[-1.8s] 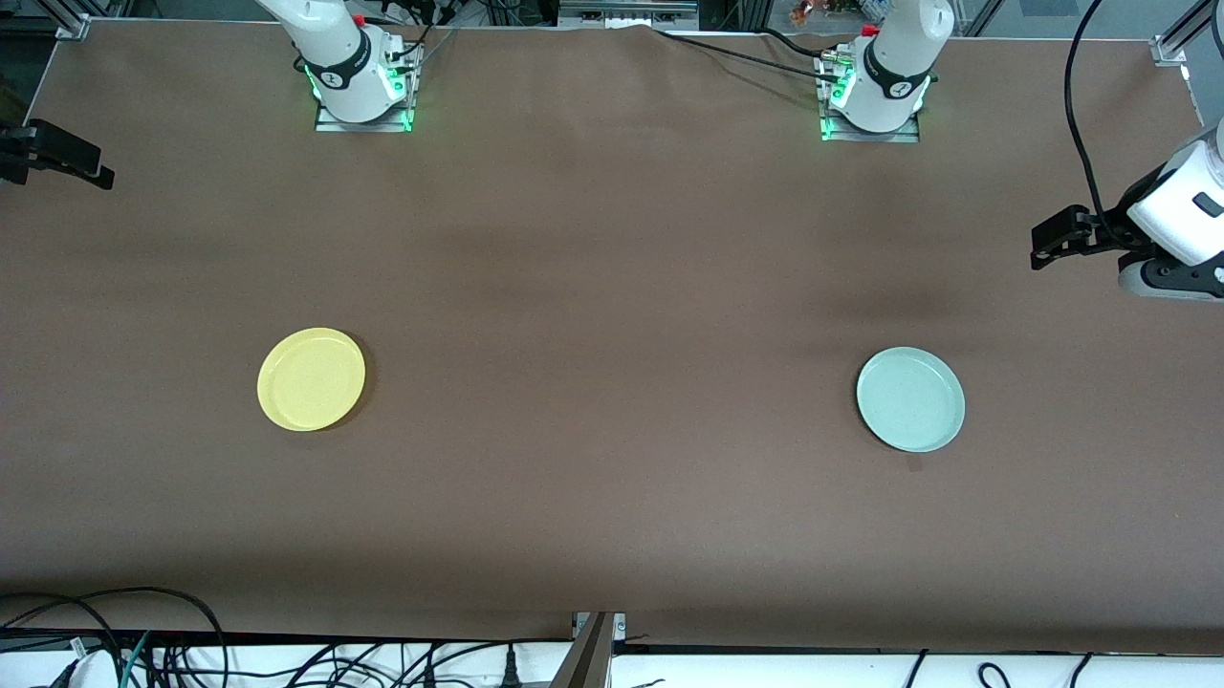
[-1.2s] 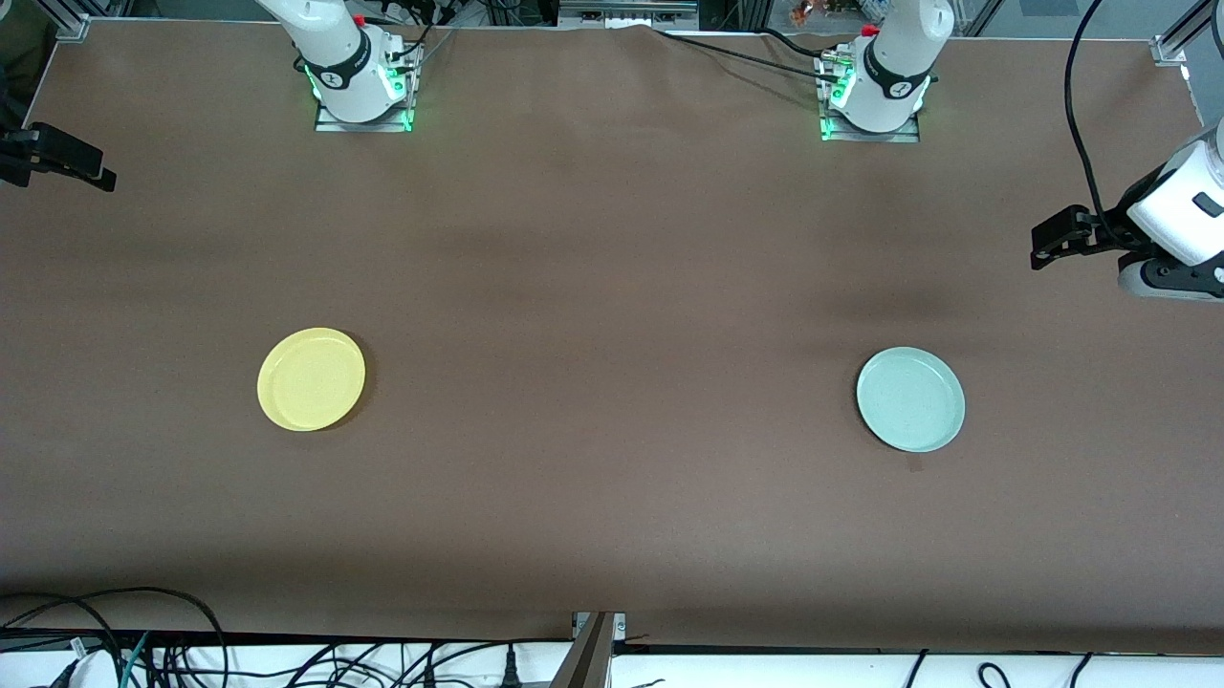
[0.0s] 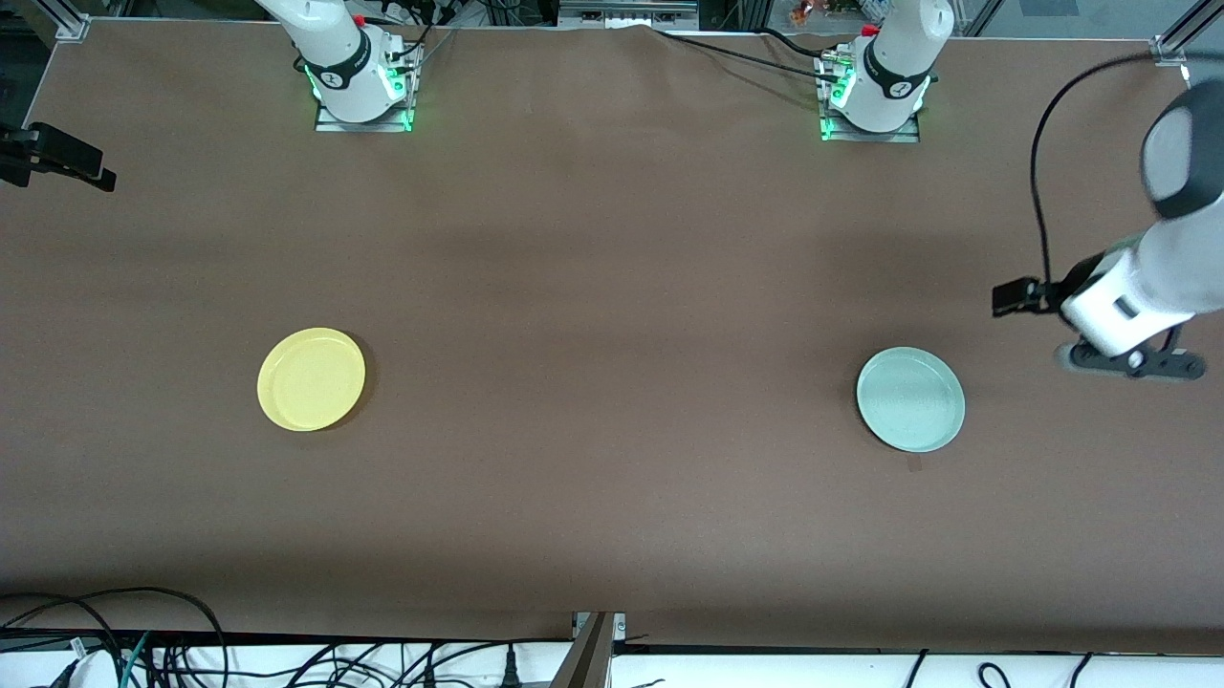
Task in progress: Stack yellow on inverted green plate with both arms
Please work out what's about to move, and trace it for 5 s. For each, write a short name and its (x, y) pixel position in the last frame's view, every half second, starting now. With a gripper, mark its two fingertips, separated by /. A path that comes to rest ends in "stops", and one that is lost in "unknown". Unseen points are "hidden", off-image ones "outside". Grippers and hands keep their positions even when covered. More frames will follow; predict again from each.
pale green plate: (910, 399) (910, 399) (910, 399) (910, 399) (908, 398) (902, 398) (884, 393) (856, 384) (823, 370) (794, 354) (790, 354)
robot's left gripper: (999, 308)/(1069, 315) (981, 383)/(1041, 388) (953, 407)/(1007, 418) (938, 397)/(988, 413) (934, 391)/(963, 399) (949, 399)/(952, 399) (944, 407)/(945, 408) (938, 407)/(940, 408) (884, 379)/(886, 380) (837, 353)/(838, 353) (810, 348)/(811, 348)
robot's right gripper: (30, 179)/(110, 184) (30, 179)/(109, 184) (30, 179)/(109, 184) (30, 179)/(109, 184) (30, 179)/(109, 184) (30, 179)/(109, 184) (30, 179)/(109, 184) (30, 179)/(109, 184) (29, 179)/(109, 184) (36, 184)/(114, 189) (39, 202)/(112, 211)

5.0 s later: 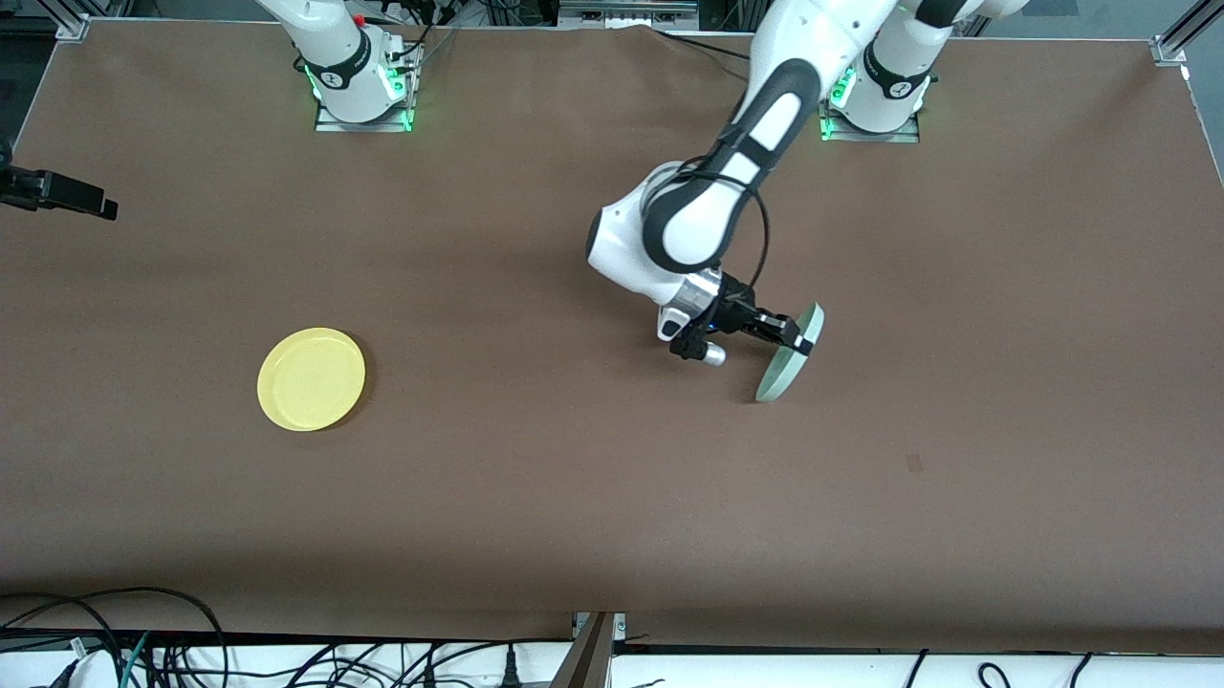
yellow plate: (312, 378) (312, 378) (312, 378) (312, 378) (312, 378) (312, 378) (311, 379) (312, 380) (373, 380) (478, 383) (588, 373)
pale green plate: (790, 354) (781, 355) (761, 354) (743, 352) (726, 351) (710, 357) stops
robot's left gripper: (809, 347)/(810, 348) (798, 341)/(799, 341) (771, 334)/(771, 334) (750, 319)/(750, 318) (722, 327)/(733, 319) (661, 320)/(704, 307) (714, 365)/(776, 351) (866, 393)/(938, 390) (992, 325)/(1071, 324) (1028, 287)/(1107, 285) (1030, 271)/(1106, 267)
robot's right gripper: (39, 203)/(112, 212) (74, 249)/(139, 260) (138, 310)/(193, 320) (175, 341)/(221, 351) (202, 360)/(247, 369) (231, 370)/(274, 377) (240, 371)/(277, 376) (263, 373)/(265, 373) (305, 376)/(306, 376) (425, 369)/(426, 369) (548, 354)/(549, 354)

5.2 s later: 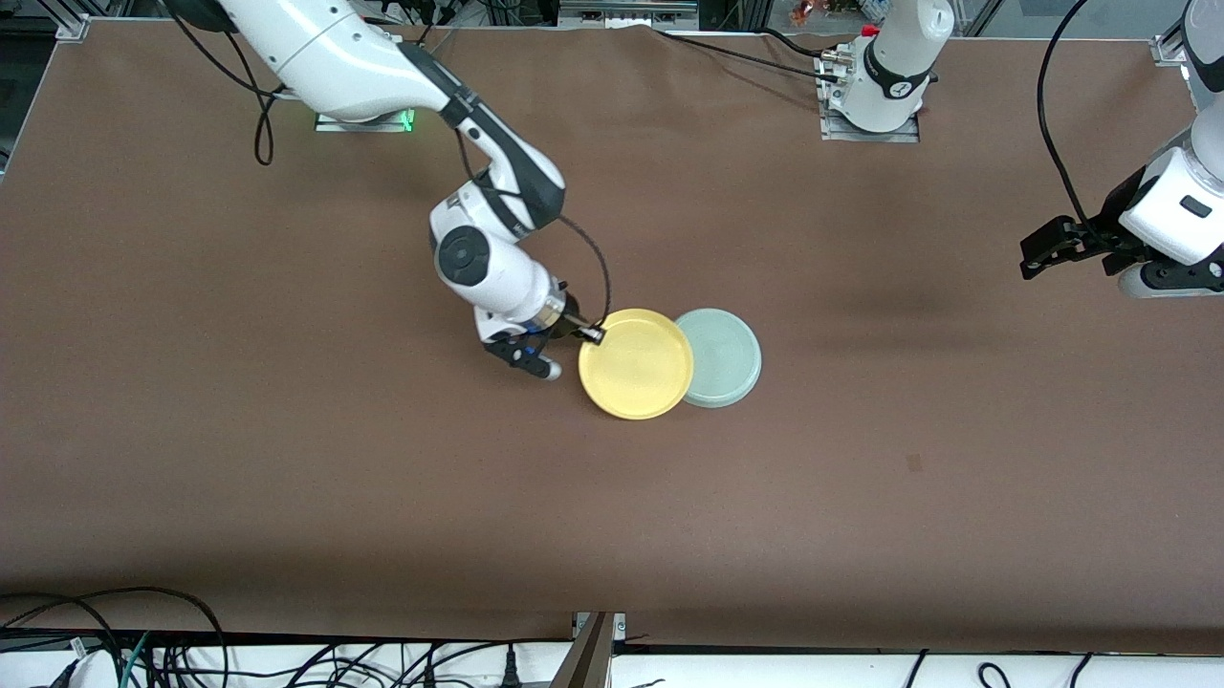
yellow plate: (635, 363) (685, 341) (702, 346) stops
robot's right gripper: (591, 339)/(592, 340) (644, 316)/(646, 317) (658, 325)/(659, 325) (664, 329)/(665, 329) (667, 325)/(668, 325) (666, 328)/(671, 330) (625, 333)/(664, 347) (463, 358)/(519, 365) (267, 339)/(331, 336) (106, 248)/(183, 248) (45, 183)/(128, 188)

